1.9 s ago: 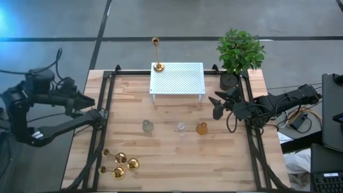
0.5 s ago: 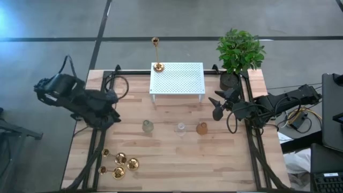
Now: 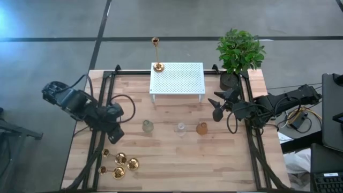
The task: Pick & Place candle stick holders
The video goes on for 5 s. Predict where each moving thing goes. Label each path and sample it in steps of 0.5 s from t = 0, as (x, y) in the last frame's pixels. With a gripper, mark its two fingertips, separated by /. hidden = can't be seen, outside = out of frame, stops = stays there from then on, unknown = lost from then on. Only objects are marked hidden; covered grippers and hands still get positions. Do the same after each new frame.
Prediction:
robot's left gripper: (121, 131)/(122, 133) (110, 147)/(111, 148) (99, 149)/(99, 149) (98, 148)/(100, 154) (99, 149)/(102, 156) (105, 148)/(108, 155) (105, 149)/(108, 156) stops
robot's right gripper: (208, 99)/(213, 93) (209, 98)/(214, 92) (207, 100)/(212, 95) (204, 104)/(208, 98) stops

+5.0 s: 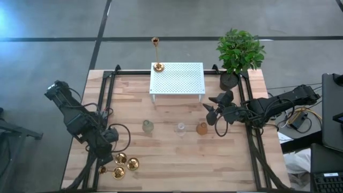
brass candlestick holder: (116, 157) (116, 160) (113, 154) (117, 147) (124, 141) (131, 137) (148, 128) (164, 124) (166, 123) (167, 122) (168, 120)
robot's left gripper: (106, 151)/(109, 158) (106, 152)/(108, 157) (102, 147)/(104, 152) (104, 139)/(106, 144) (112, 131)/(113, 136) (116, 128)/(117, 133) (138, 115)/(138, 120) (154, 113)/(154, 118) (156, 112)/(156, 117) stops
robot's right gripper: (203, 104)/(208, 99) (203, 104)/(208, 99) (203, 104)/(208, 99) (198, 106)/(202, 100) (181, 117)/(183, 110) (159, 126)/(160, 117) (159, 125)/(160, 119) (159, 123)/(160, 117) (159, 119)/(159, 114) (159, 115)/(159, 115) (161, 112)/(161, 112)

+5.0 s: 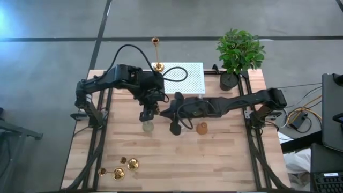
brass candlestick holder: (168, 120) (178, 108) (180, 107) (181, 108) (182, 108) (183, 108) (183, 109) (183, 109) (182, 111) (182, 115) (188, 108)
robot's left gripper: (157, 109)/(157, 114) (161, 96)/(161, 102) (166, 97)/(166, 102) (166, 96)/(166, 102) (167, 98)/(167, 103) (169, 98)/(169, 103) (169, 99)/(169, 104) (169, 99)/(168, 105) (168, 100)/(168, 105) (169, 99)/(169, 106) (166, 84)/(168, 96)
robot's right gripper: (161, 112)/(161, 112) (169, 103)/(169, 103) (171, 105)/(171, 105) (179, 105)/(180, 104) (173, 110)/(175, 102) (169, 108)/(170, 102) (170, 105)/(170, 105) (169, 105)/(169, 103) (170, 107)/(170, 107) (171, 109)/(171, 108) (176, 103)/(176, 103)

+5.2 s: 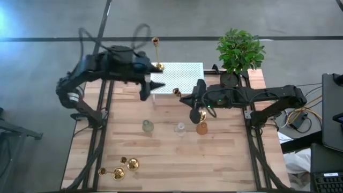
brass candlestick holder: (191, 106) (193, 94) (186, 78) (180, 67) (179, 61) (181, 57) (192, 60) (195, 61) (192, 59) (187, 57) (183, 54)
robot's left gripper: (161, 71)/(164, 83) (152, 60)/(156, 72) (134, 57)/(141, 67) (121, 50)/(131, 58) (123, 51)/(133, 59) stops
robot's right gripper: (180, 100)/(181, 100) (188, 85)/(188, 85) (181, 70)/(181, 70) (173, 53)/(174, 53) (174, 50)/(174, 50) (178, 47)/(178, 47) (189, 51)/(190, 51) (196, 50)/(196, 50) (182, 50)/(182, 50) (175, 49)/(175, 48) (178, 45)/(179, 45)

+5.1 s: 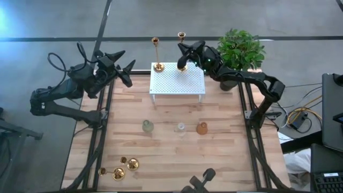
robot's right gripper: (179, 44)/(179, 44) (177, 44)/(177, 44) (176, 45)/(176, 45) (175, 45)/(176, 45) (175, 46)/(175, 46) (175, 47)/(175, 47) (175, 47)/(175, 47) (174, 46)/(174, 46) (172, 46)/(172, 46) (174, 46)/(174, 45) (172, 49)/(173, 48)

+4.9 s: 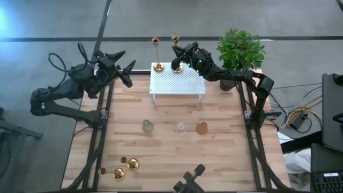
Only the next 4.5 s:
robot's left gripper: (125, 51)/(135, 60) (125, 51)/(135, 60) (125, 51)/(135, 60) (125, 51)/(135, 60) (125, 51)/(135, 60) (127, 52)/(137, 61) (134, 80)/(139, 88) (120, 116)/(121, 117) (100, 150)/(100, 150) (100, 160)/(99, 165)
robot's right gripper: (172, 47)/(173, 47) (172, 49)/(175, 47) (174, 50)/(179, 46) (178, 53)/(183, 49) (190, 75)/(193, 70) (211, 99)/(211, 94) (216, 111)/(216, 108) (200, 113)/(201, 111) (197, 113)/(198, 111) (199, 111)/(200, 108)

